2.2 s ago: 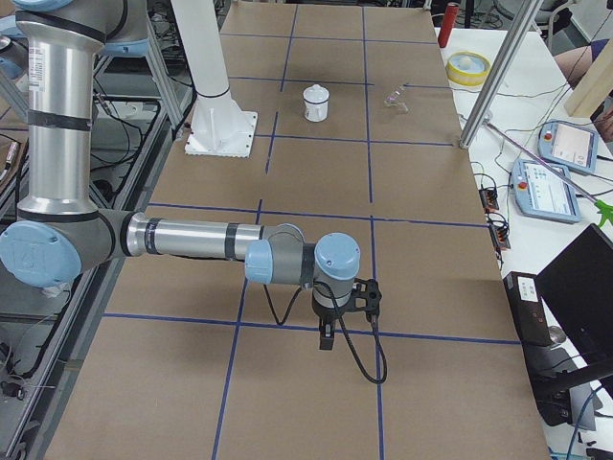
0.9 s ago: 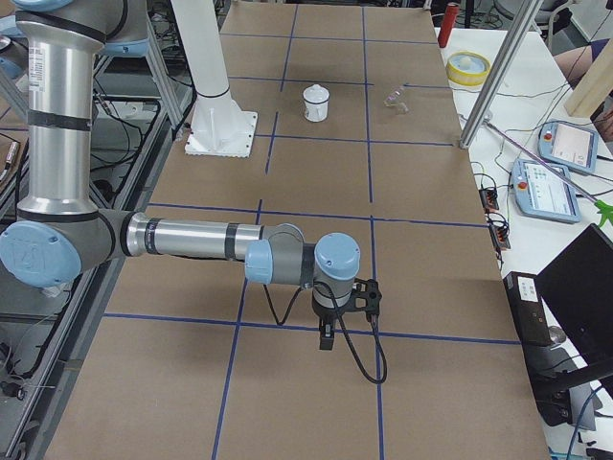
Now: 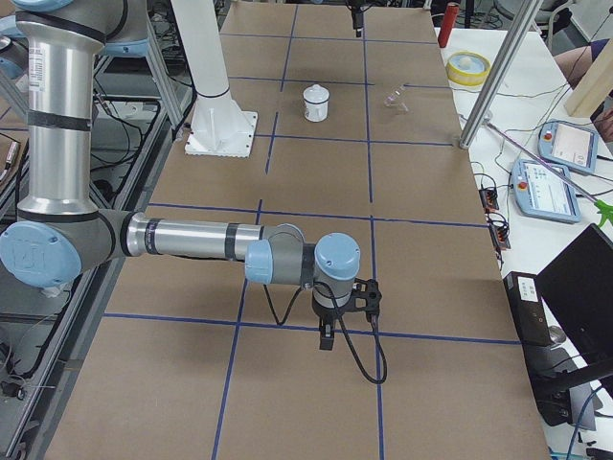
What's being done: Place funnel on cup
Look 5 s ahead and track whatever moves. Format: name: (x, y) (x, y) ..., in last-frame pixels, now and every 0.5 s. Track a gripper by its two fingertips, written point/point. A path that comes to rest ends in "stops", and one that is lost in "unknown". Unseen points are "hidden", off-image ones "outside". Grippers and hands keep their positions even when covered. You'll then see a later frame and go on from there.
white cup lid with knob: (316, 92) (316, 92) (316, 92) (316, 92) (316, 92) (316, 92) (316, 92) (316, 92) (317, 91) (318, 89) (331, 70)
robot's left gripper: (353, 34)/(356, 42) (334, 61)/(338, 71) (319, 75)/(324, 86) (315, 81)/(320, 92) (314, 84)/(317, 95) (314, 86)/(317, 95) (313, 87)/(316, 96) (312, 90)/(314, 96) (312, 89)/(314, 94) (314, 85)/(315, 90) (330, 61)/(333, 65)

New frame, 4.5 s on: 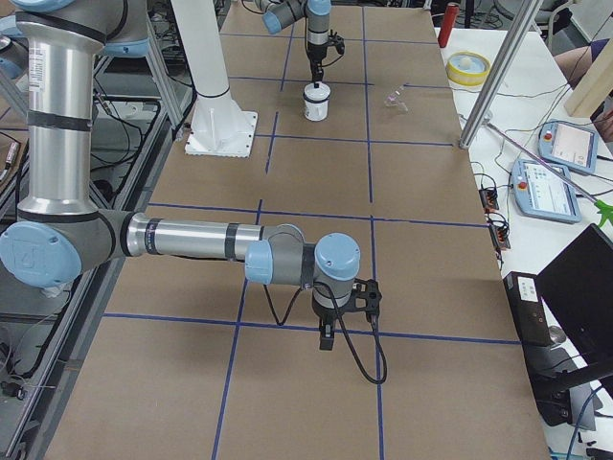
white cup lid with knob: (317, 90) (330, 72) (338, 61) (329, 71) (320, 81) stops
robot's left gripper: (313, 86)/(315, 90) (328, 63)/(331, 67) (335, 52)/(336, 56) (325, 67)/(326, 71) (316, 78)/(318, 82) (314, 80)/(316, 85) (318, 73)/(323, 82) (349, 56)/(359, 60) (374, 62)/(390, 57) (385, 72)/(402, 64) (387, 83)/(403, 75)

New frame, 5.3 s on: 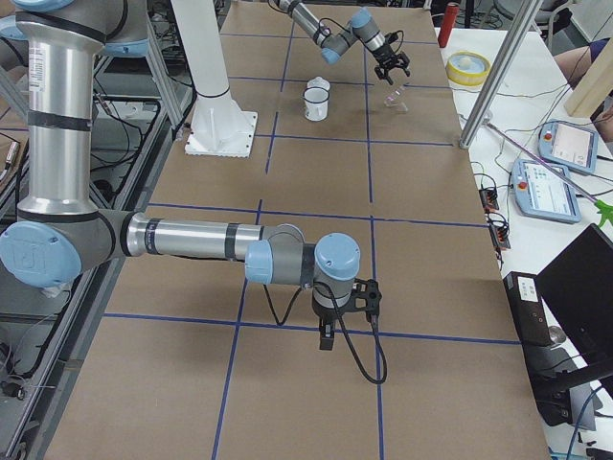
clear funnel: (396, 99) (396, 98) (397, 97) (389, 89) (376, 78) (360, 73) (341, 76) (322, 79) (313, 82) (313, 86) (312, 90)
robot's left gripper: (391, 87)/(406, 79) (397, 91)/(411, 84) (401, 93)/(409, 89) (406, 89)/(406, 89) (399, 76)/(400, 75) (359, 70)/(359, 70) (323, 78)/(324, 79) (324, 86)/(324, 87) (323, 91)/(324, 92) (322, 96)/(322, 96) (322, 98)/(323, 99)

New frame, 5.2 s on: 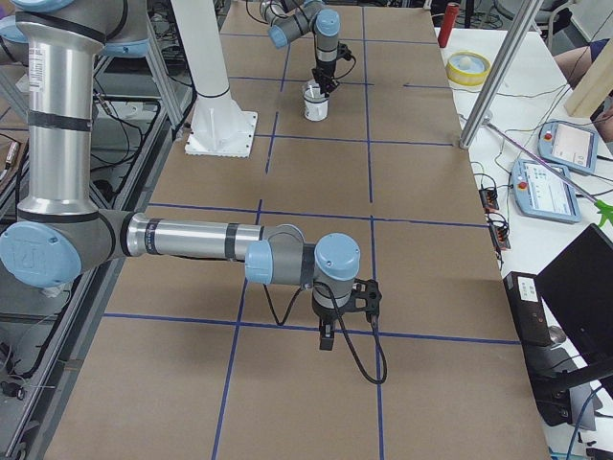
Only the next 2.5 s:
robot's left gripper: (320, 96)/(326, 100) (324, 79)/(335, 91) (349, 50)/(355, 60) (364, 13)/(365, 21) outside outside

